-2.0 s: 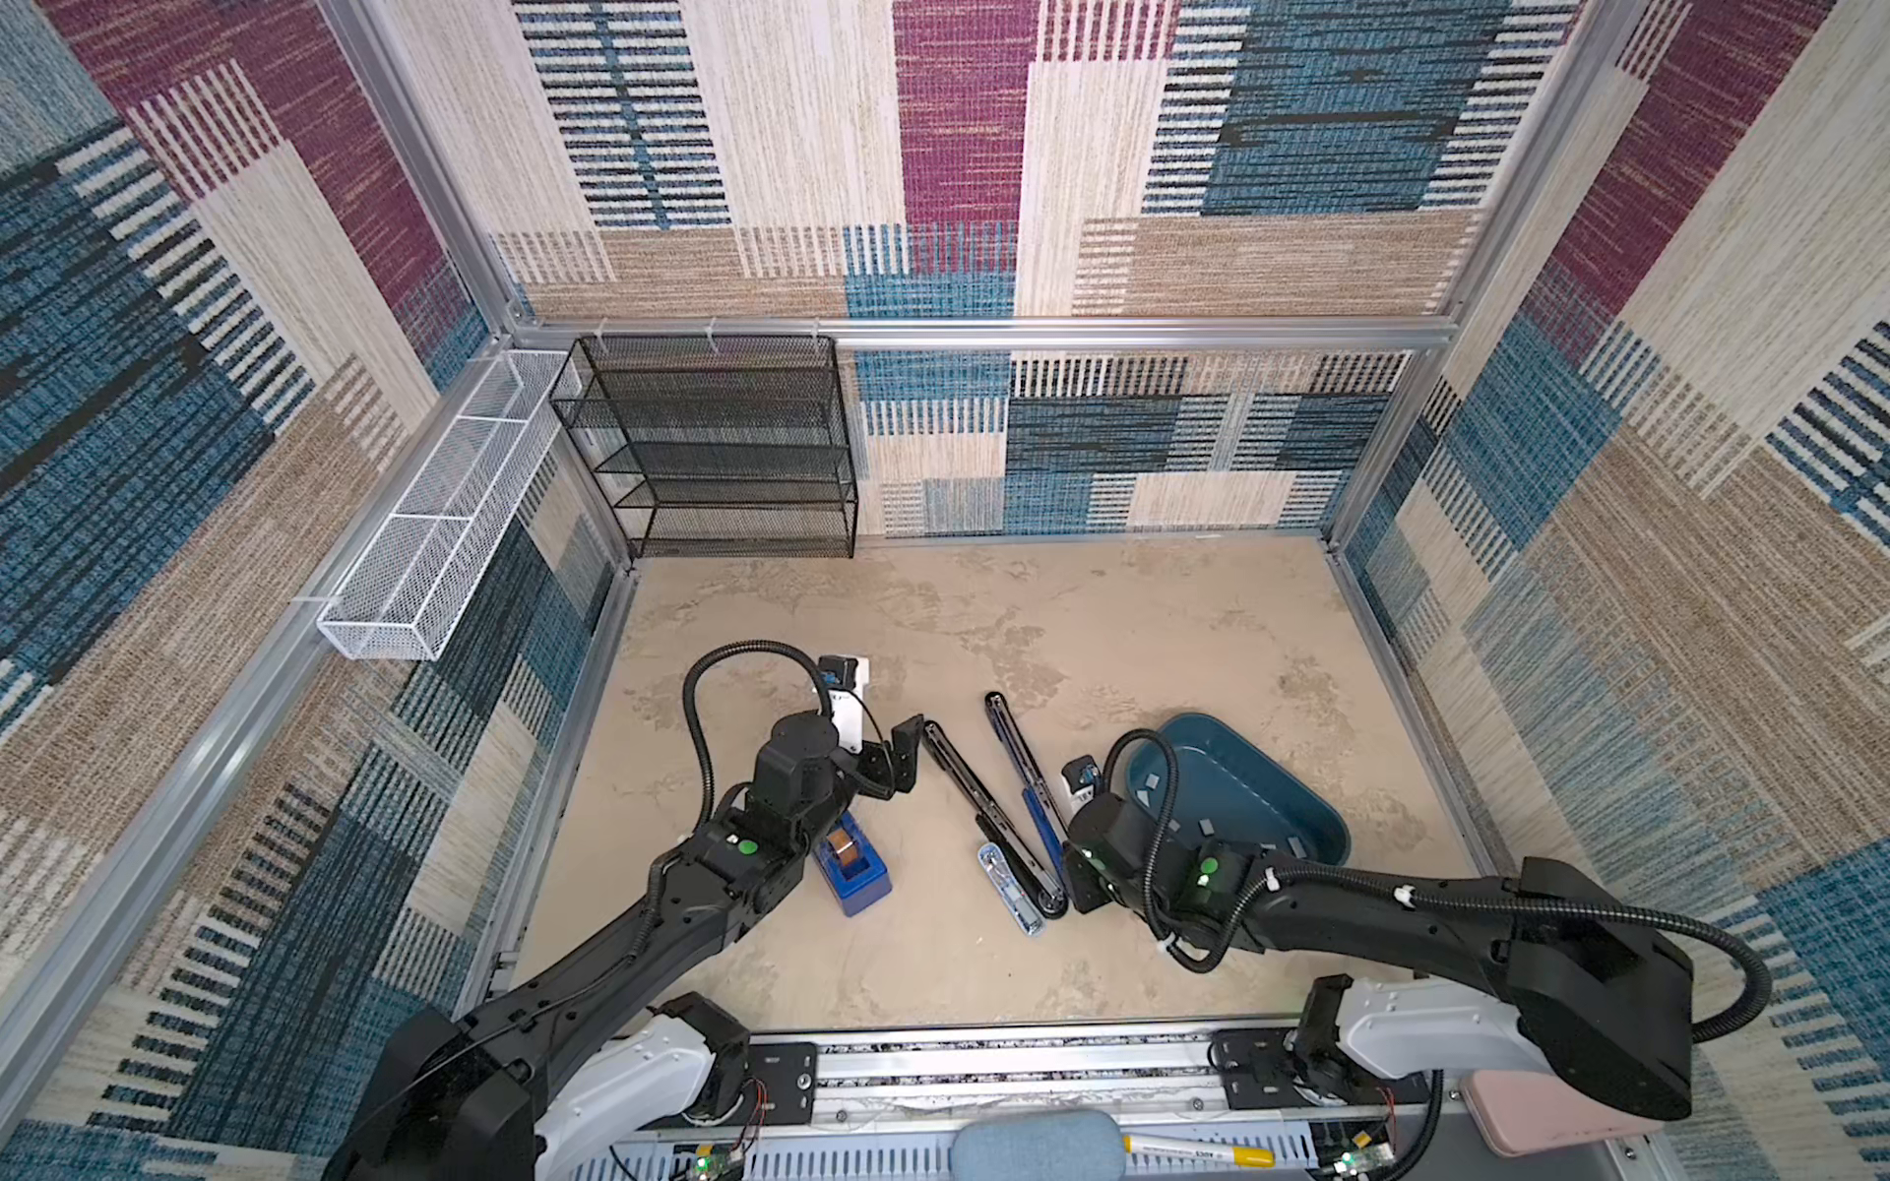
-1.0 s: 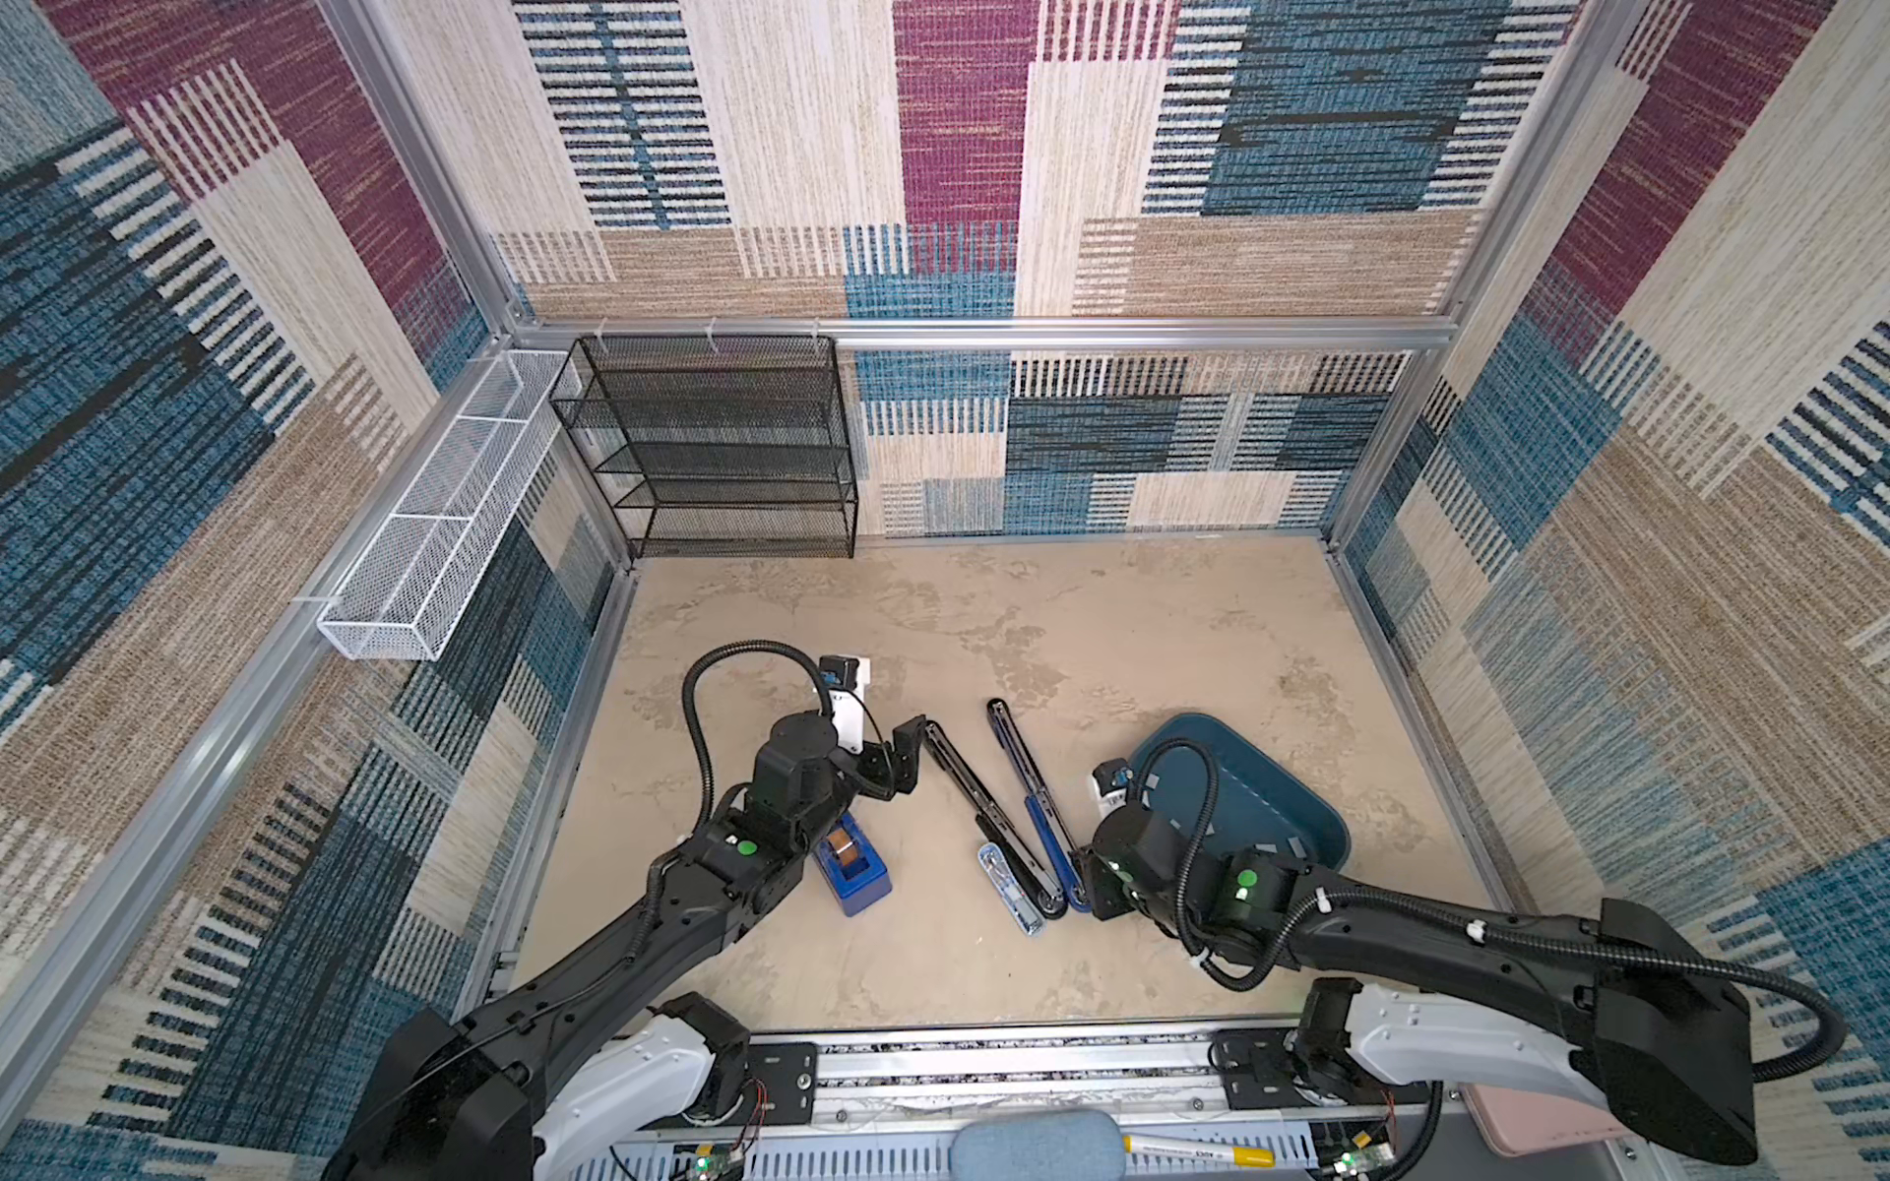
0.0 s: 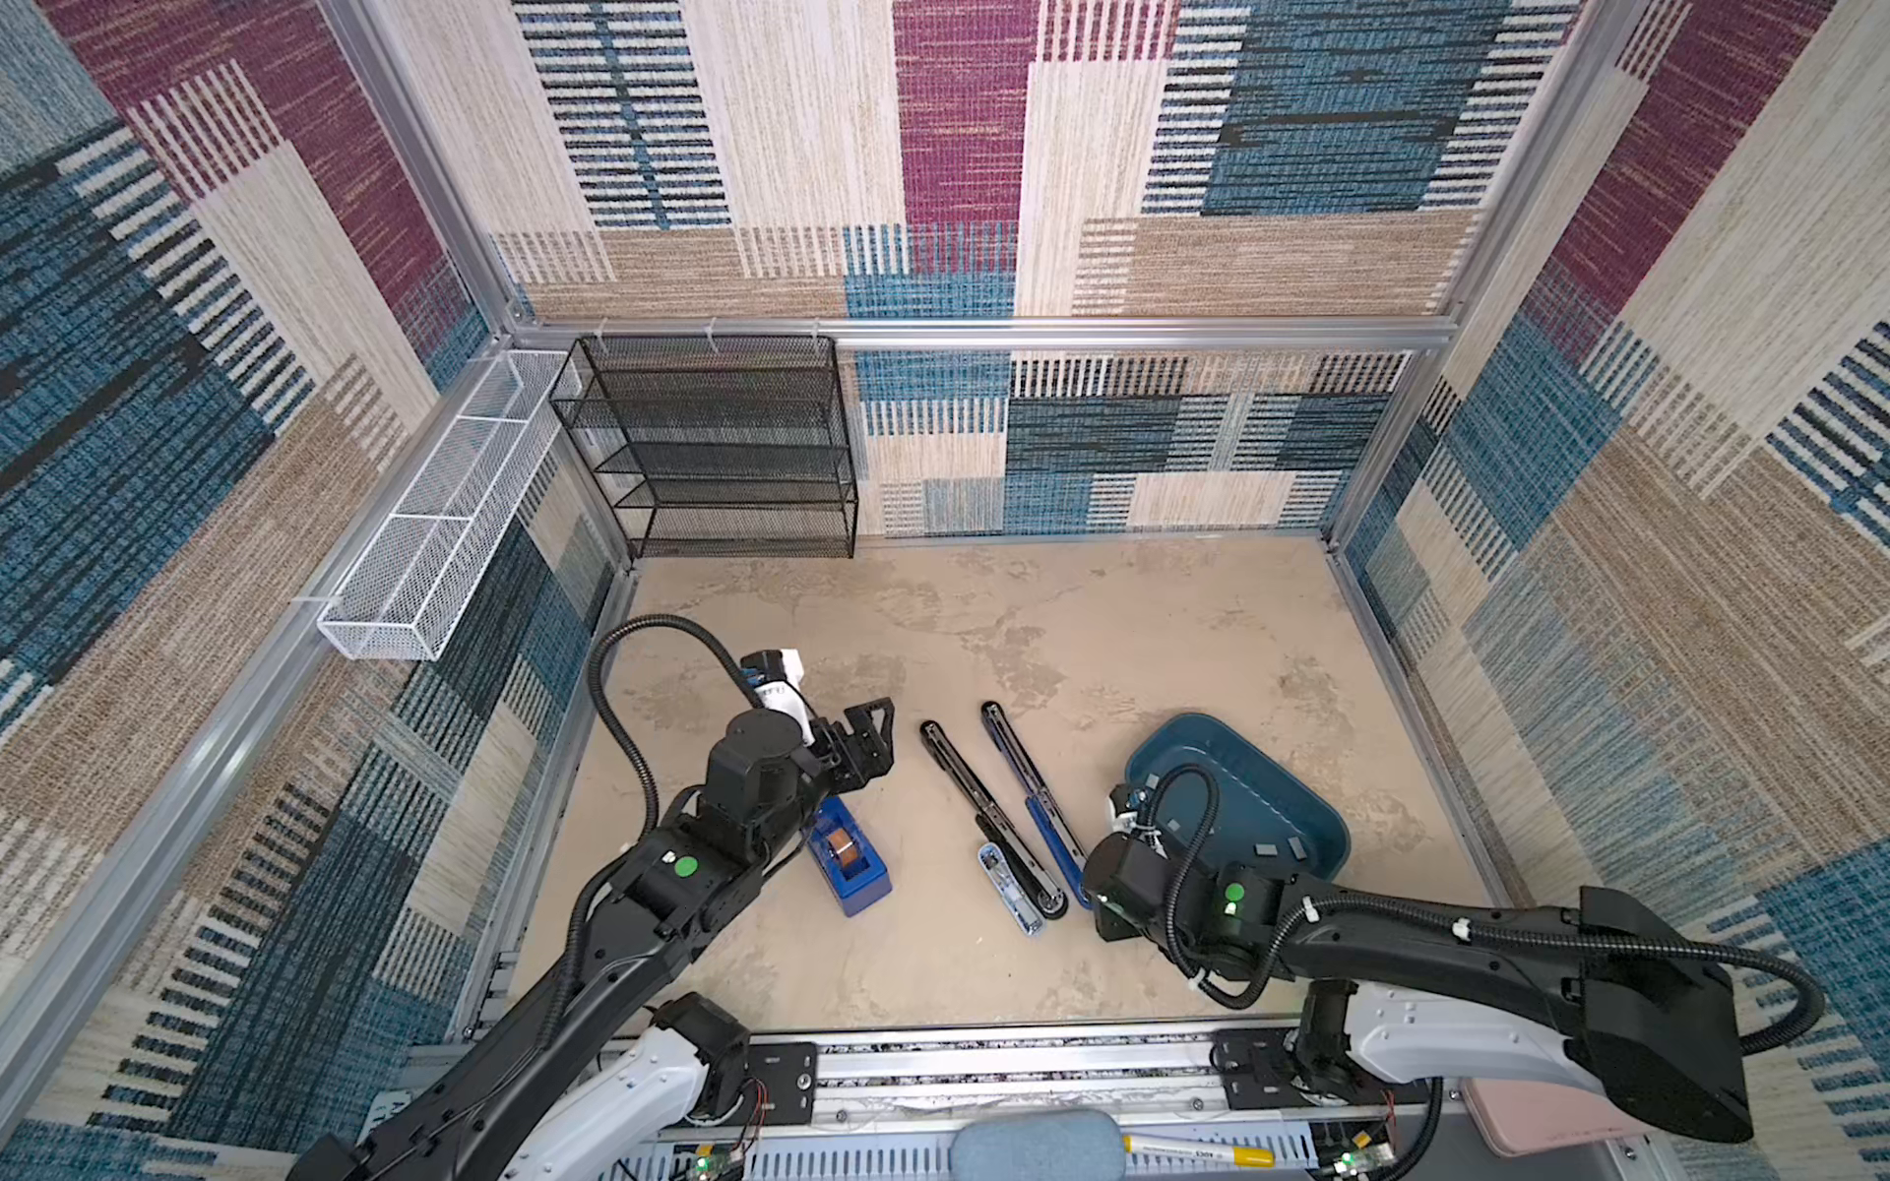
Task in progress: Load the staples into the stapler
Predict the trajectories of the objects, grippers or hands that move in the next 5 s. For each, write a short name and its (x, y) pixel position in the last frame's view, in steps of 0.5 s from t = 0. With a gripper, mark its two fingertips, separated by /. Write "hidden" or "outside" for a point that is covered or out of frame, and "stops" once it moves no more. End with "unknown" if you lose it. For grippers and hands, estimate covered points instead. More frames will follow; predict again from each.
robot's left gripper: (829, 721)/(890, 703) (855, 844)/(923, 819) (906, 871)/(970, 867) (921, 869)/(985, 864) (936, 873)/(999, 868) (938, 870)/(1000, 866) (943, 872)/(1004, 870) (938, 863)/(997, 861) (946, 851)/(995, 850) (961, 851)/(996, 854) (989, 867)/(1019, 878)
robot's right gripper: (1089, 884)/(1126, 878) (1054, 895)/(1085, 884) (1041, 962)/(1066, 948) (1024, 957)/(1055, 940) (1029, 946)/(1060, 928) (1015, 936)/(1043, 920) (1005, 927)/(1023, 916) (986, 928)/(1004, 917) stops

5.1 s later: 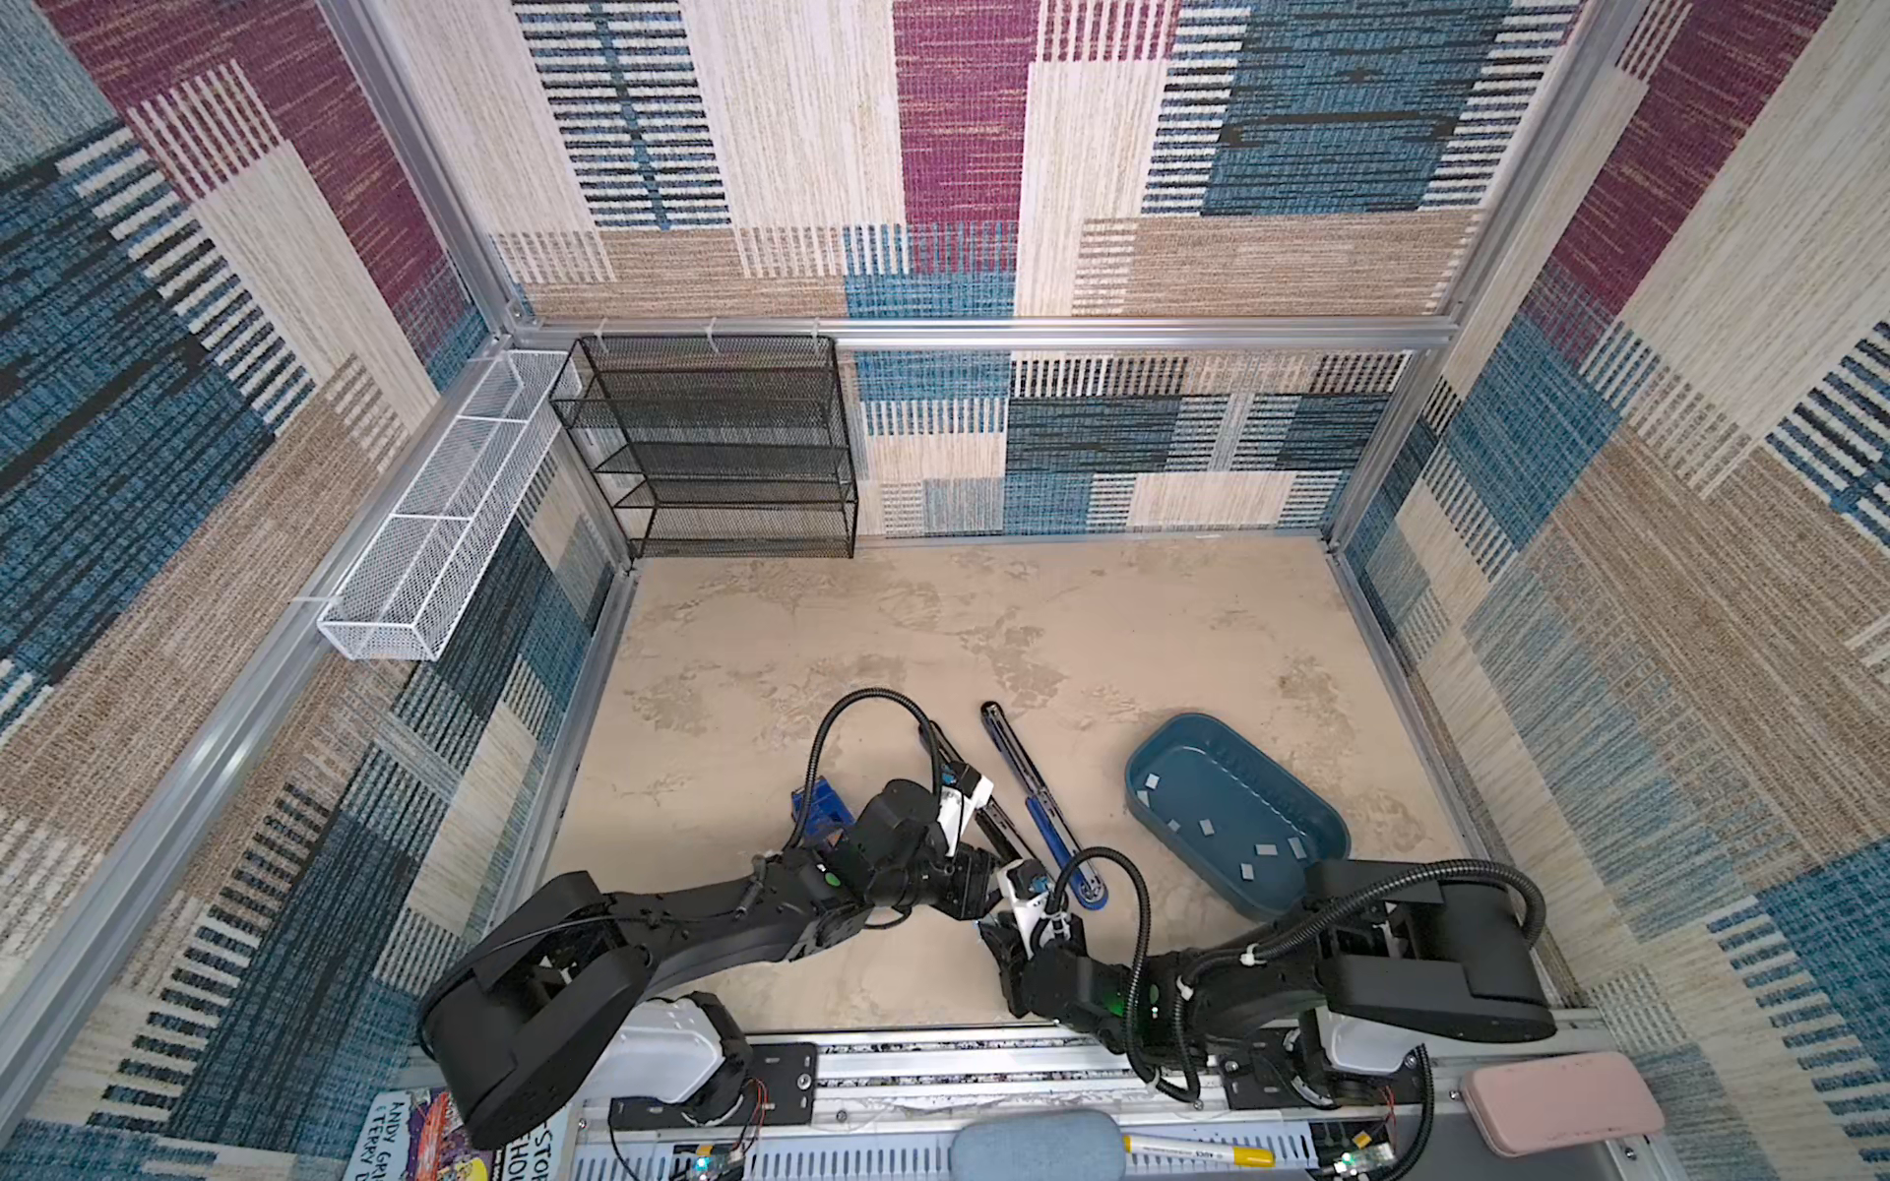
robot's left gripper: (995, 870)/(1022, 882) (1006, 899)/(1026, 917) (992, 880)/(1014, 899) (978, 878)/(1000, 894) (972, 877)/(991, 889) (958, 863)/(980, 877) stops
robot's right gripper: (987, 931)/(1001, 922) (990, 934)/(1004, 925) (991, 942)/(1015, 925) (1018, 947)/(1044, 926) (1009, 924)/(1021, 913) (1006, 913)/(1018, 905) (992, 910)/(1004, 901) (986, 908)/(992, 904) (986, 920)/(998, 912) stops

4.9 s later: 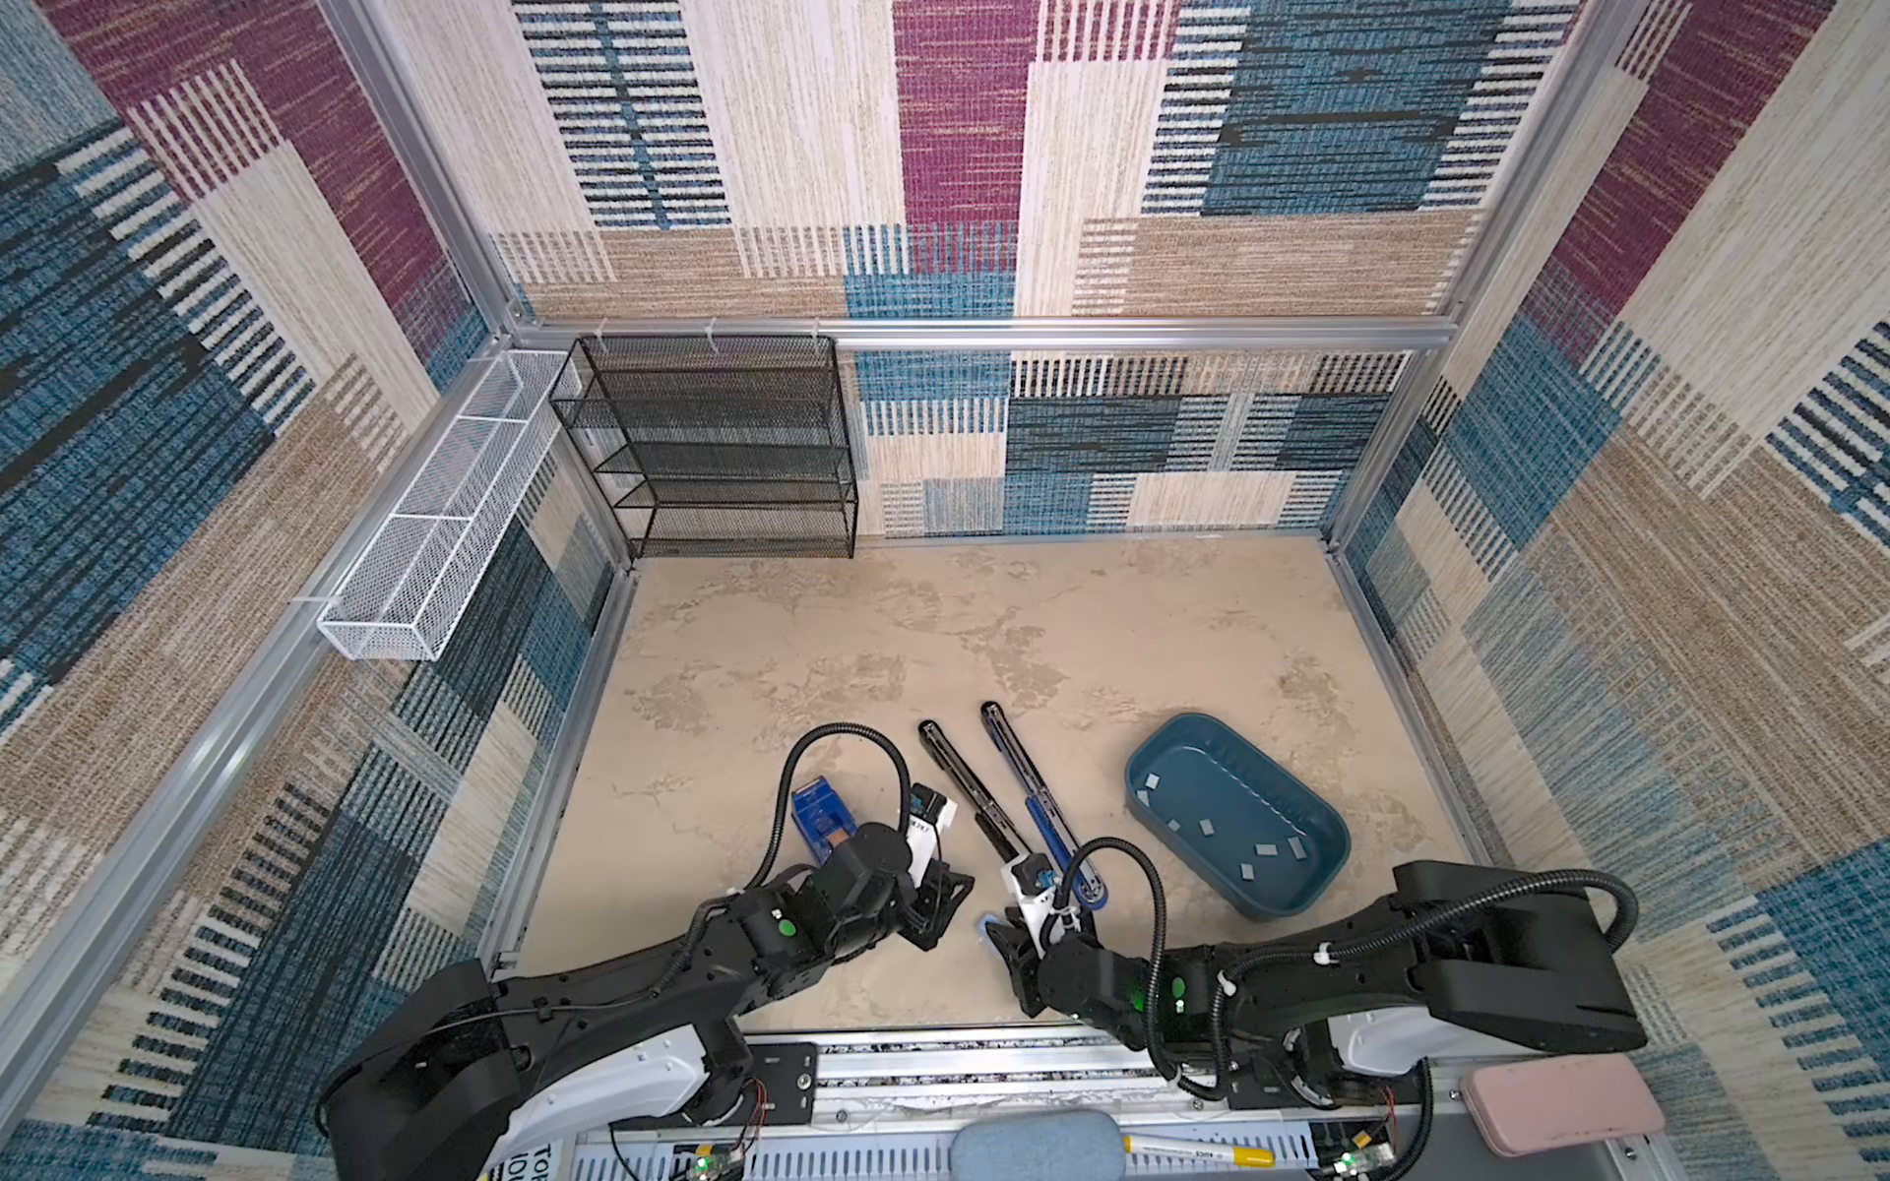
small light-blue stapler: (992, 930) (989, 930) (987, 927) (985, 924) (975, 912) (930, 865) (914, 846) stops
robot's left gripper: (947, 869)/(972, 883) (947, 869)/(972, 883) (949, 869)/(974, 883) (940, 839)/(975, 854) (850, 751)/(927, 753) (768, 713)/(839, 682) (774, 713)/(840, 691) (800, 706)/(863, 688) (858, 694)/(913, 681) (874, 703)/(926, 689) (879, 711)/(928, 697)
robot's right gripper: (988, 928)/(1006, 915) (985, 935)/(1000, 923) (989, 930)/(1002, 922) (985, 941)/(1013, 925) (966, 932)/(986, 922) (928, 869)/(948, 862) (898, 869)/(931, 854) (953, 835)/(994, 820) (1014, 864)/(1051, 847) (1024, 885)/(1056, 869) (1030, 877)/(1043, 869)

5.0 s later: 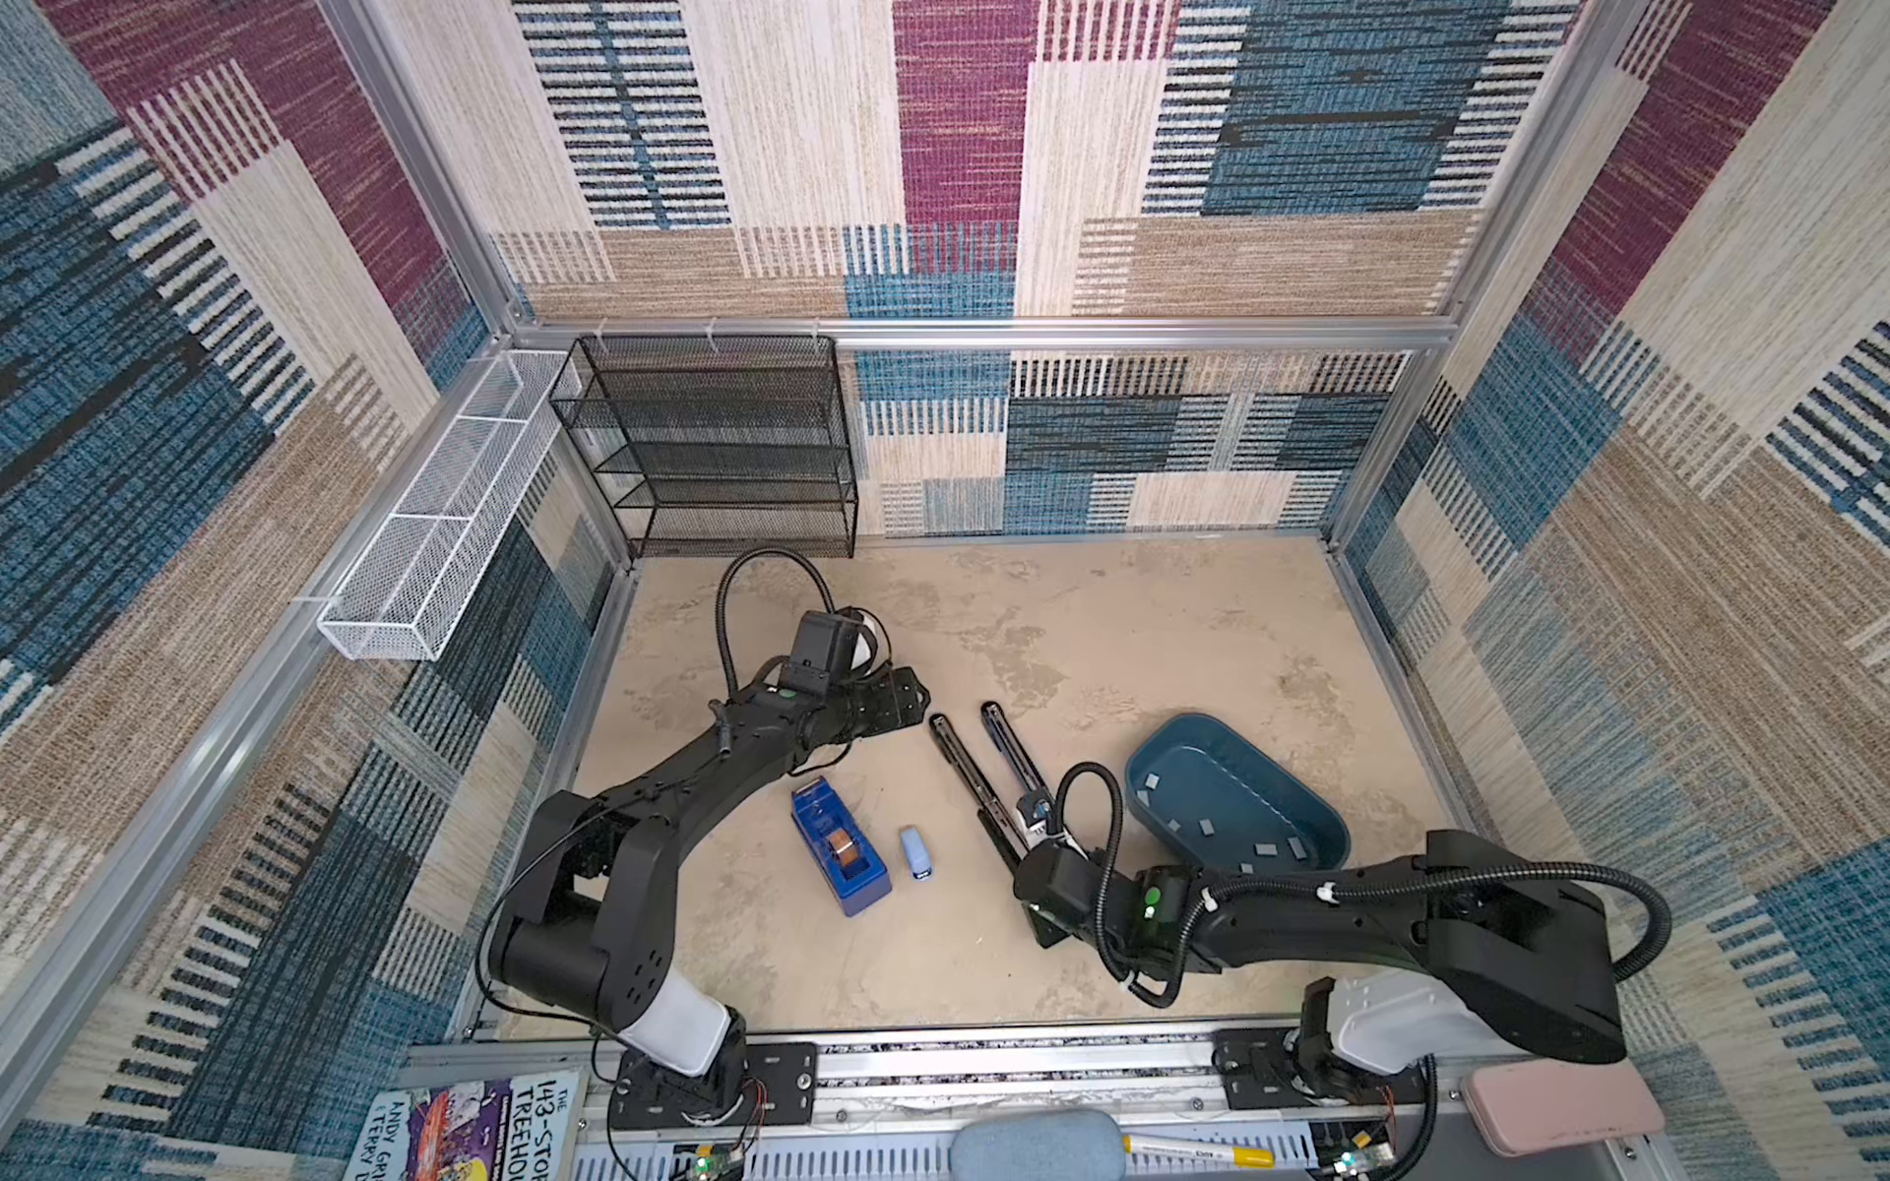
black stapler: (992, 812) (987, 802) (960, 791) (960, 785) (960, 785) (956, 793) (951, 801) (951, 802) (954, 806) (970, 810) (986, 815)
robot's left gripper: (879, 711)/(928, 697) (882, 718)/(931, 703) (893, 735)/(937, 714) (901, 746)/(942, 722) (932, 742)/(965, 717) (933, 731)/(957, 704) (928, 725)/(949, 702) (925, 706)/(946, 691) (948, 701)/(972, 695) (958, 701)/(983, 700) (967, 703)/(994, 705)
robot's right gripper: (1030, 877)/(1043, 869) (1018, 869)/(1028, 864) (983, 853)/(994, 850) (981, 850)/(991, 848) (979, 851)/(989, 849) (980, 857)/(991, 855) (974, 869)/(984, 866) (970, 872)/(980, 868) (977, 868)/(987, 864) (1007, 860)/(1017, 855) (1010, 859)/(1020, 854)

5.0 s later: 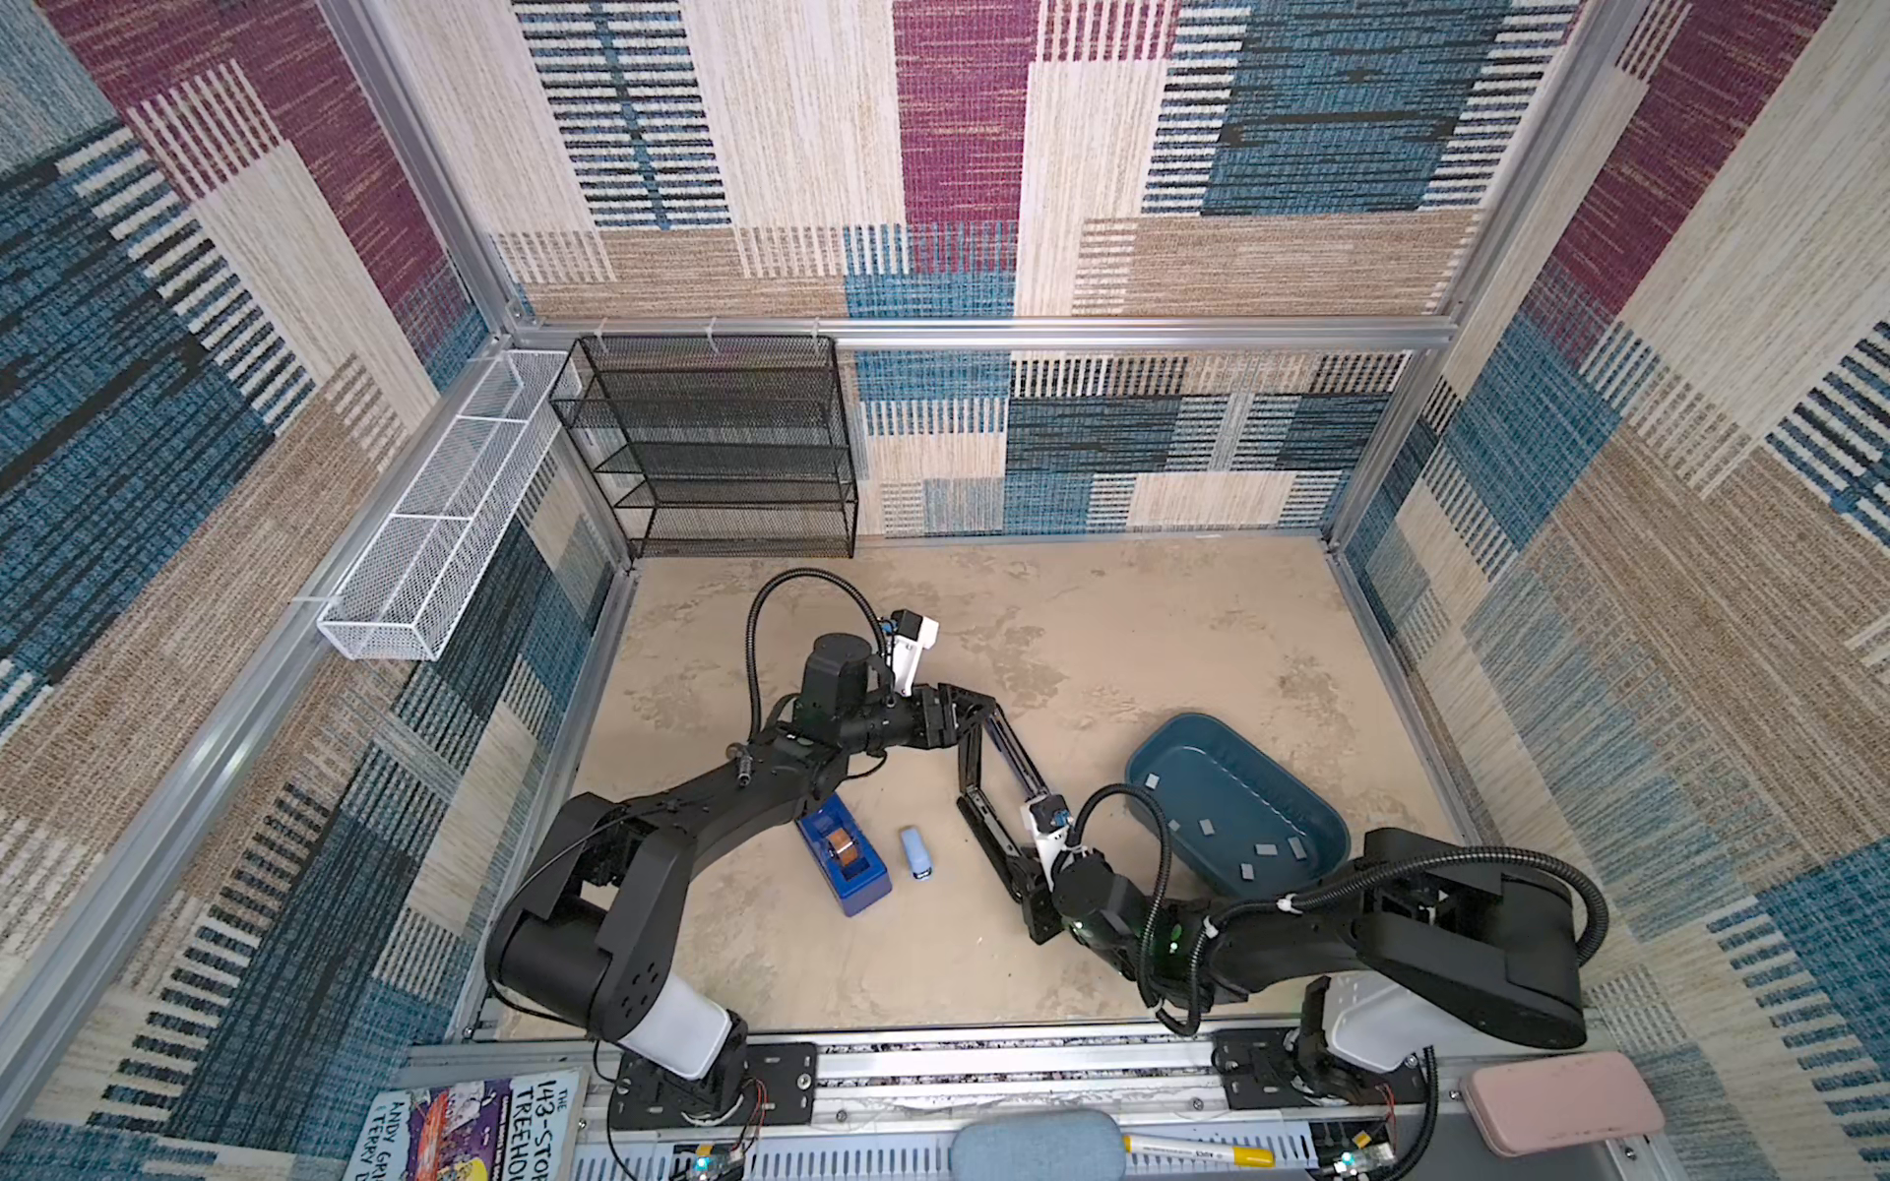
robot's left gripper: (967, 703)/(994, 705) (969, 704)/(996, 706) (970, 705)/(997, 707) (977, 708)/(1005, 712) (988, 723)/(1020, 733) (980, 715)/(1014, 726) (976, 713)/(1010, 723) (971, 716)/(1006, 724) (973, 715)/(1008, 722) (967, 716)/(1001, 724) (954, 714)/(990, 722)

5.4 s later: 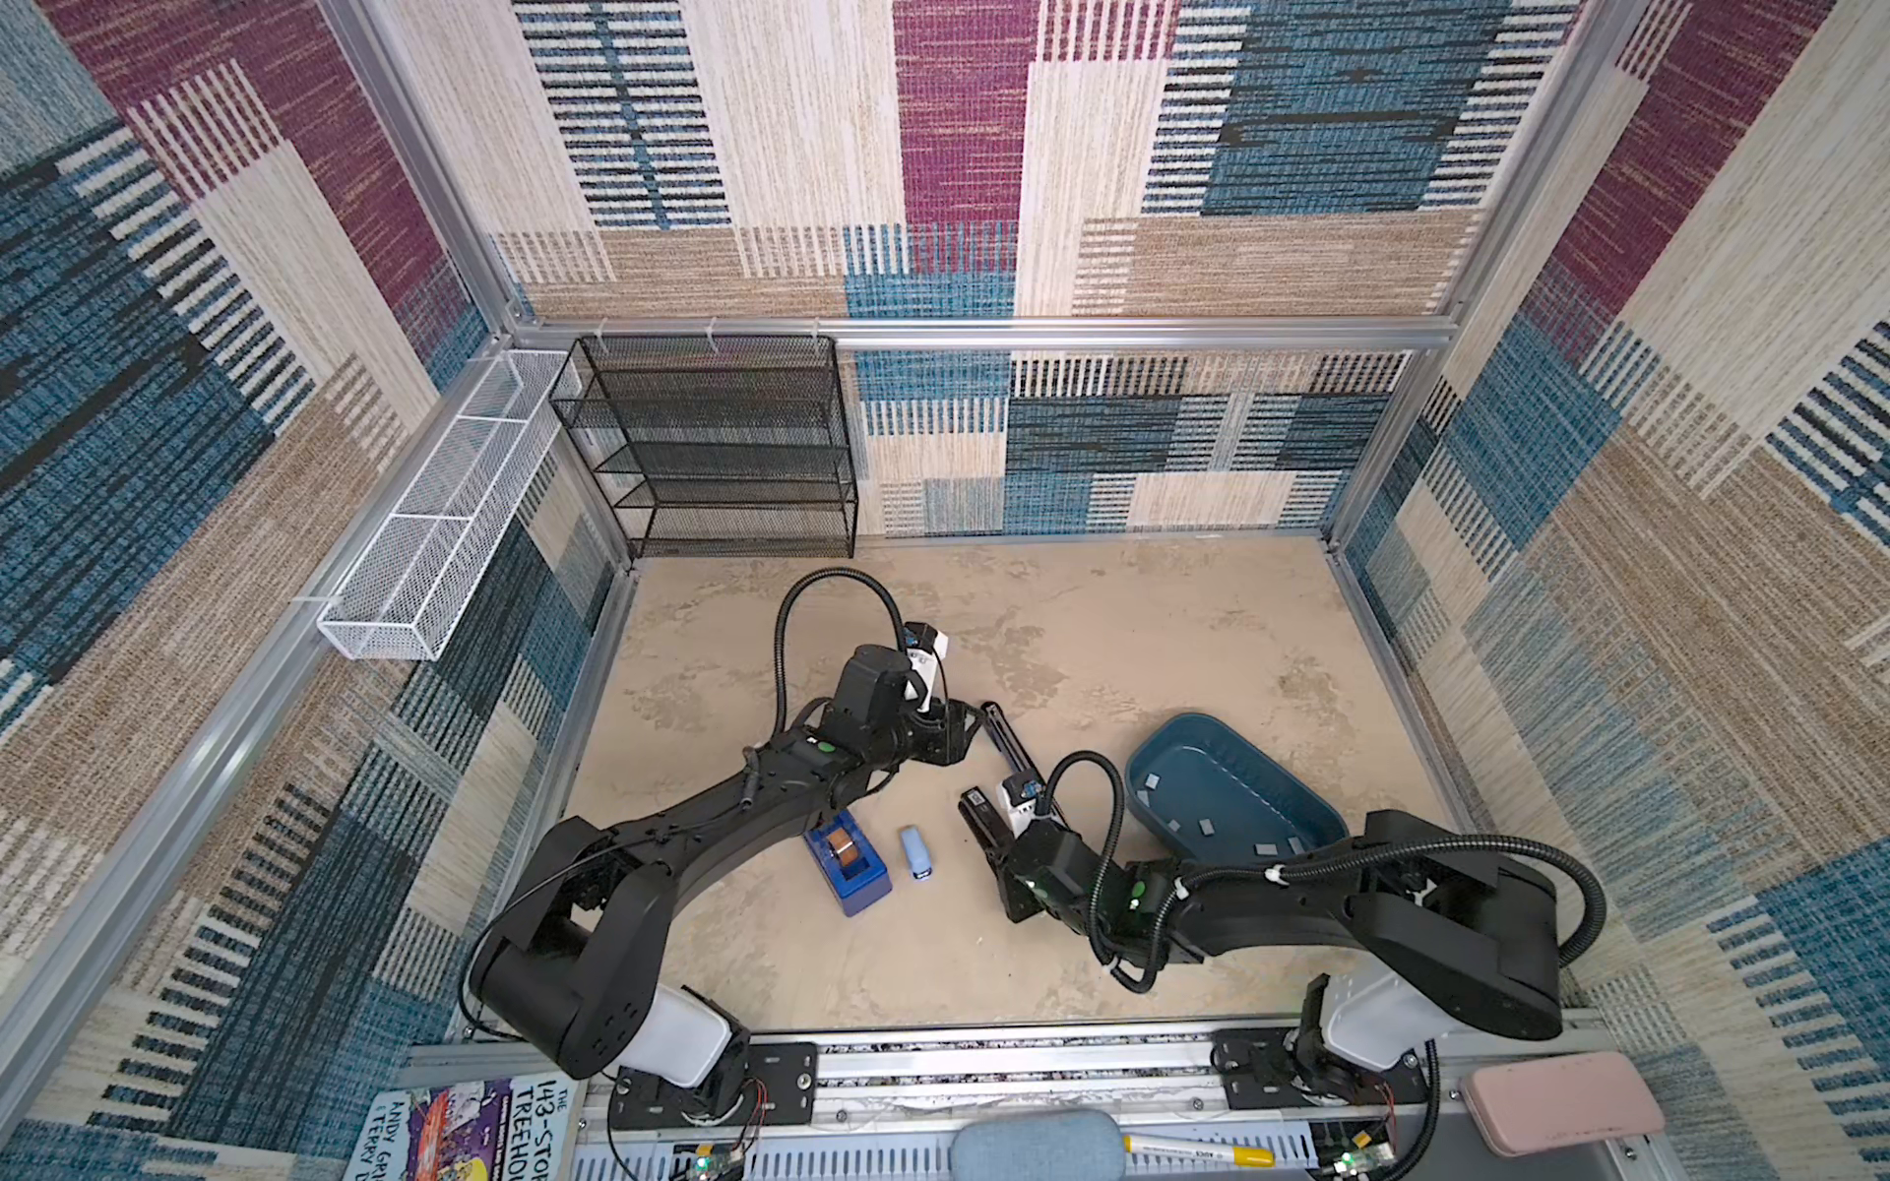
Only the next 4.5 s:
black stapler: (992, 844) (966, 825) (939, 806) stops
robot's left gripper: (946, 710)/(981, 716) (869, 708)/(913, 703) (866, 712)/(911, 707) (864, 707)/(915, 704) (900, 700)/(946, 700) (922, 700)/(966, 701) (931, 709)/(974, 709) (933, 709)/(976, 709) (935, 712)/(978, 712) (944, 729)/(984, 724)
robot's right gripper: (988, 854)/(1013, 843) (950, 821)/(969, 815) (917, 811)/(945, 803) (954, 787)/(1010, 775) (1068, 786)/(1129, 784) (1074, 842)/(1116, 833) (1081, 877)/(1112, 867) (1072, 882)/(1095, 873) (1077, 874)/(1093, 869) (1063, 868)/(1074, 865)

